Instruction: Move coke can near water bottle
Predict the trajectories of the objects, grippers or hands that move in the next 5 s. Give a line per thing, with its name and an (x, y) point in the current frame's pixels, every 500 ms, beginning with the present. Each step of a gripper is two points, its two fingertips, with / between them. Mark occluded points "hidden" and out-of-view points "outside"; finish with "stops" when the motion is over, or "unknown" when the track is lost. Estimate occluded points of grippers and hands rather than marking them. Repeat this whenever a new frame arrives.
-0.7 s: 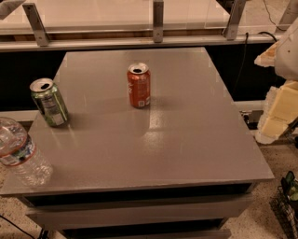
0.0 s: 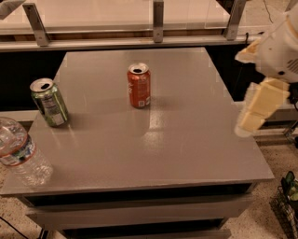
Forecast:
red coke can: (139, 86) (139, 86) (139, 86) (139, 86) (138, 88) (134, 91) (129, 97) (118, 107) (98, 122) (83, 134) (74, 145)
robot gripper: (241, 133)/(237, 57) (200, 120)/(201, 53) (160, 107)/(166, 48) (147, 99)/(156, 50) (139, 92)/(144, 61) (132, 92)/(134, 70) (128, 99)/(128, 74) (117, 111)/(114, 82) (97, 128)/(91, 96) (81, 141)/(74, 107) (72, 152)/(63, 117)

